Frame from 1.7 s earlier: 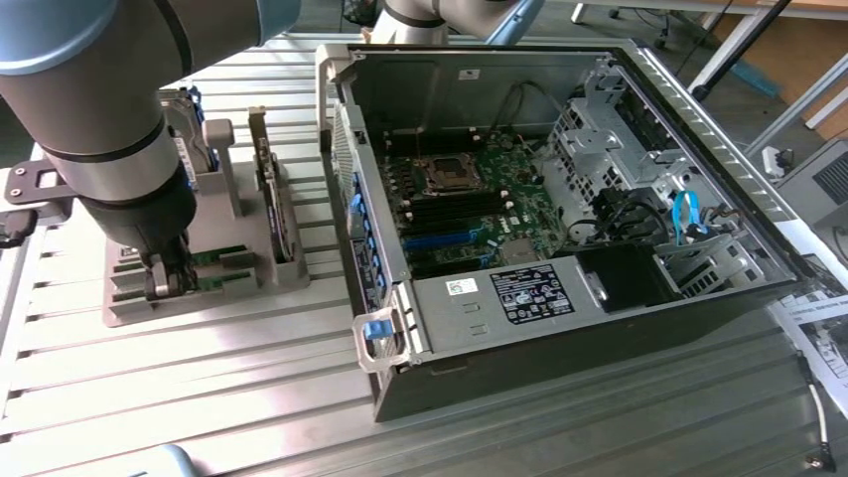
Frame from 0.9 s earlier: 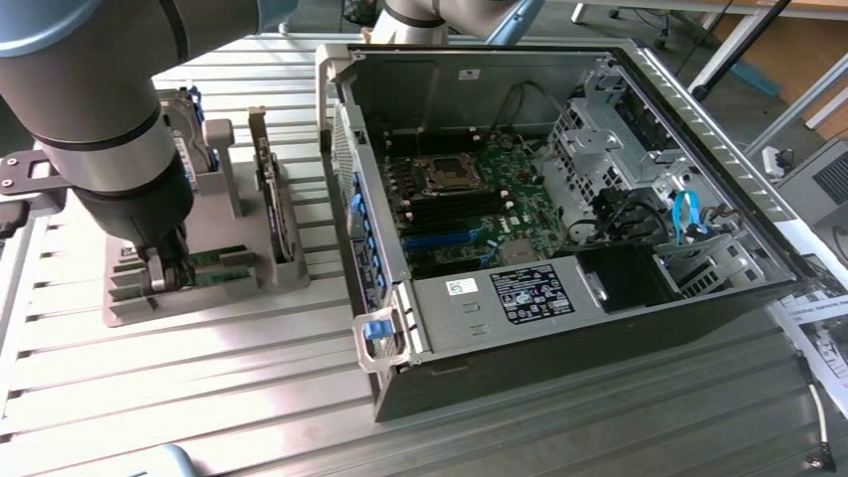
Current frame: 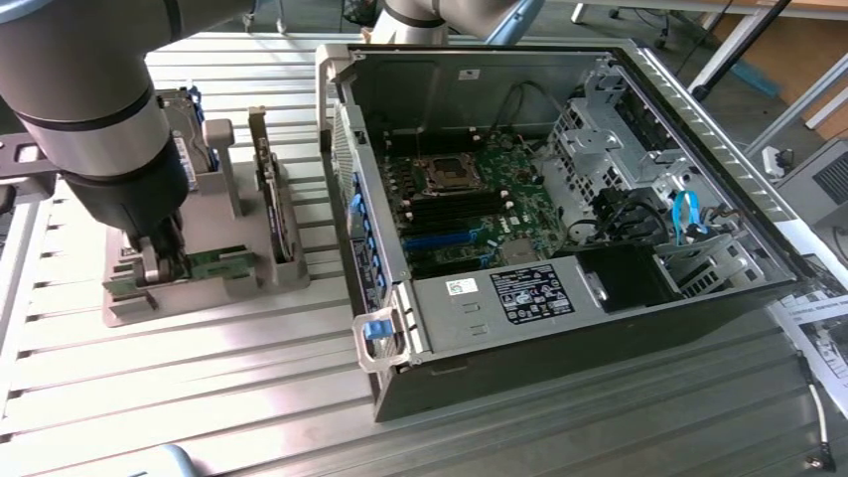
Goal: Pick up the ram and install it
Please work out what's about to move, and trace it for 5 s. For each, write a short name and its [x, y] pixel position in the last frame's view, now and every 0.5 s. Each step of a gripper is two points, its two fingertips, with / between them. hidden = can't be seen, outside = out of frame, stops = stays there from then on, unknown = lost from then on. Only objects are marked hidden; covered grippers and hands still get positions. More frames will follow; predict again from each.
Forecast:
green RAM stick: [178, 274] [175, 271] [172, 268] [169, 264] [164, 258] [159, 250] [155, 243] [151, 236] [145, 229] [141, 223] [139, 219]
gripper: [158, 288]/[157, 289] [155, 283]/[154, 284] [151, 277]/[151, 279] [148, 272]/[147, 274] [144, 266]/[143, 268] [140, 259]/[139, 261] [133, 248]/[132, 250] [129, 242]/[128, 244] [126, 236]/[125, 238] [122, 230]/[121, 232] [118, 225]/[117, 226]

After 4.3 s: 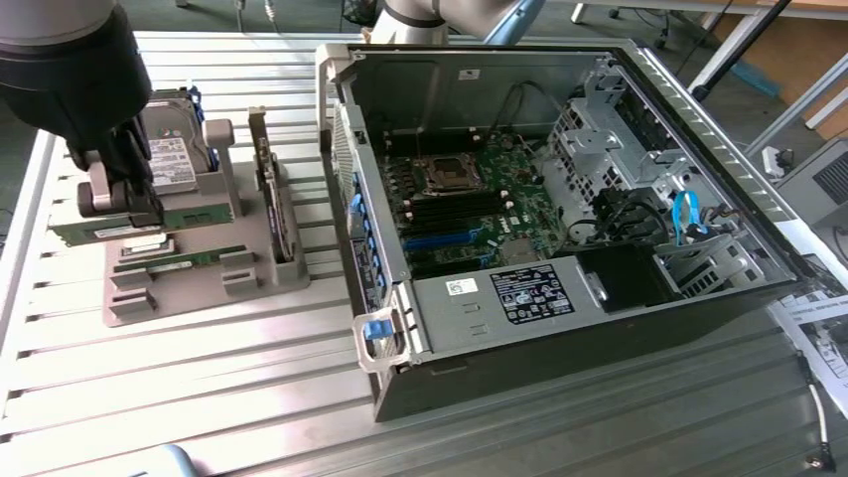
green RAM stick: [142, 225] [140, 221] [137, 215] [132, 208] [127, 201] [123, 193] [118, 186] [111, 176] [104, 165] [102, 160] [103, 158]
gripper: [123, 232]/[122, 234] [120, 227]/[119, 229] [116, 221]/[115, 223] [112, 214]/[111, 216] [108, 207]/[107, 209] [102, 198]/[101, 200] [97, 190]/[96, 192] [91, 181]/[90, 182] [84, 170]/[83, 172] [80, 163]/[79, 165] [80, 163]/[79, 165]

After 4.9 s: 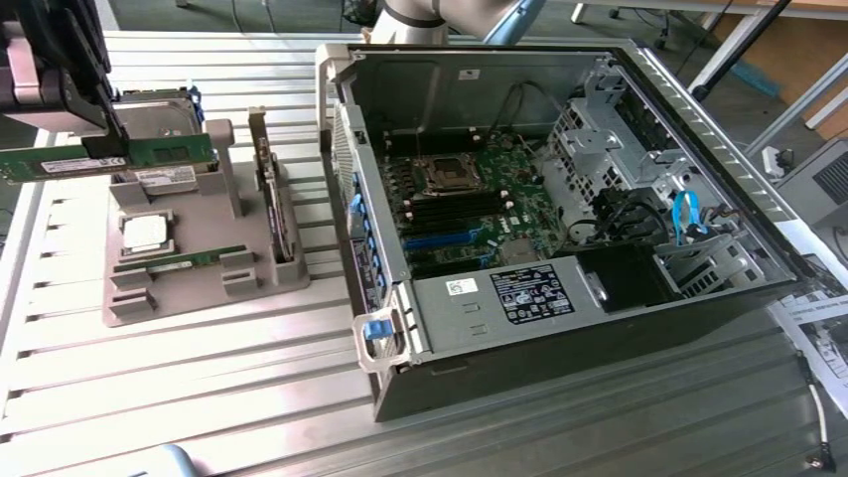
green RAM stick: [102, 158] [106, 158] [110, 158] [114, 158] [127, 156] [134, 156] [142, 155] [149, 155] [156, 154] [164, 154] [171, 154]
gripper: [80, 163]/[79, 165] [80, 163]/[79, 165] [83, 163]/[82, 165] [89, 163]/[88, 165] [98, 164]/[97, 166] [106, 164]/[104, 166] [112, 164]/[111, 166] [117, 165]/[116, 166] [123, 165]/[122, 167] [129, 165]/[128, 167] [134, 165]/[133, 167]

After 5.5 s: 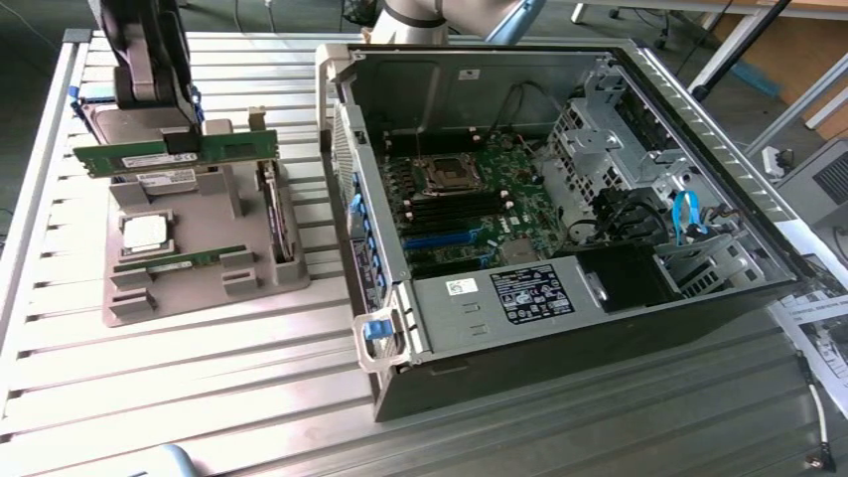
green RAM stick: [178, 154] [185, 153] [192, 152] [197, 152] [203, 152] [211, 152] [219, 152] [227, 151] [235, 151] [242, 151] [253, 151]
gripper: [139, 166]/[138, 167] [145, 166]/[144, 168] [151, 166]/[150, 168] [156, 167]/[155, 168] [162, 167]/[161, 169] [168, 167]/[167, 169] [174, 167]/[173, 169] [180, 168]/[179, 169] [187, 168]/[186, 170] [193, 169]/[192, 170] [203, 169]/[202, 171]

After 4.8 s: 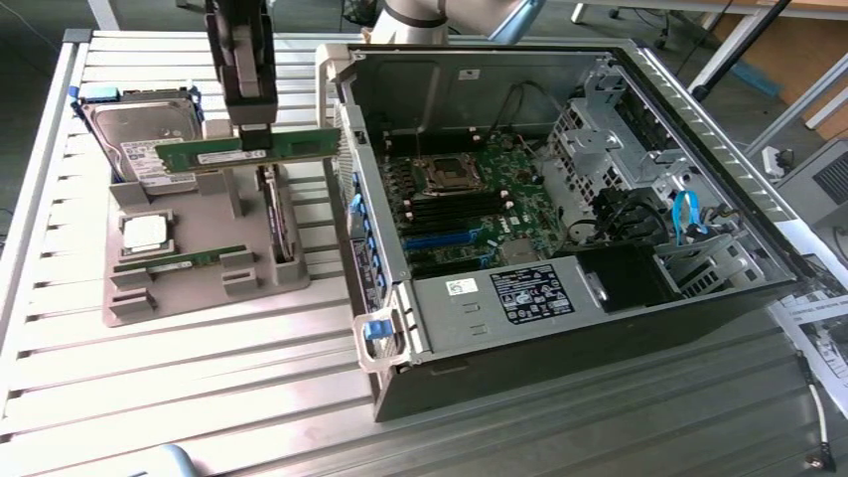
green RAM stick: [249, 151] [259, 150] [269, 150] [276, 150] [284, 149] [295, 149] [301, 148] [307, 148] [317, 148] [327, 148] [337, 147]
gripper: [198, 169]/[197, 171] [208, 170]/[207, 171] [216, 170]/[215, 172] [223, 171]/[222, 172] [229, 171]/[228, 173] [237, 172]/[237, 173] [244, 172]/[243, 174] [251, 173]/[250, 174] [261, 173]/[261, 175] [272, 174]/[272, 176] [280, 174]/[280, 176]

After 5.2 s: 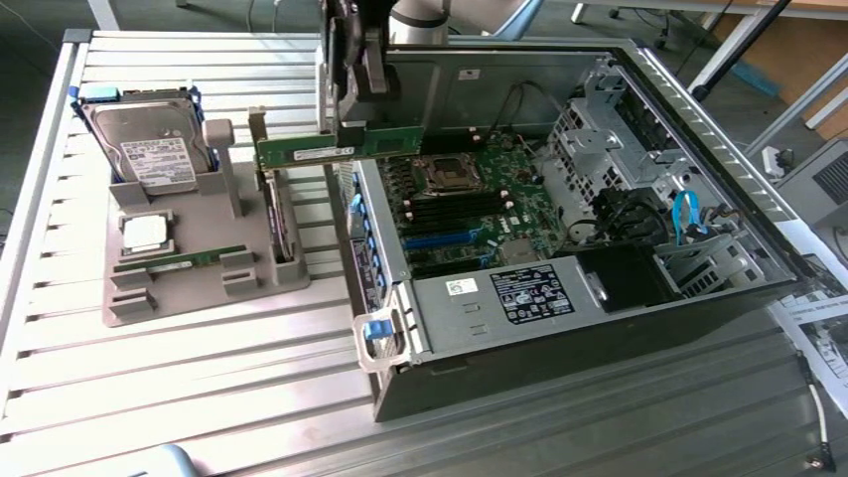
green RAM stick: [341, 147] [348, 147] [355, 147] [360, 147] [365, 147] [370, 147] [377, 146] [384, 146] [390, 146] [395, 146] [398, 146]
gripper: [283, 175]/[283, 176] [290, 175]/[290, 177] [295, 175]/[295, 177] [300, 176]/[300, 177] [304, 176]/[304, 178] [310, 176]/[310, 178] [316, 177]/[316, 178] [324, 177]/[323, 179] [329, 177]/[328, 179] [333, 178]/[333, 179] [338, 178]/[338, 180]

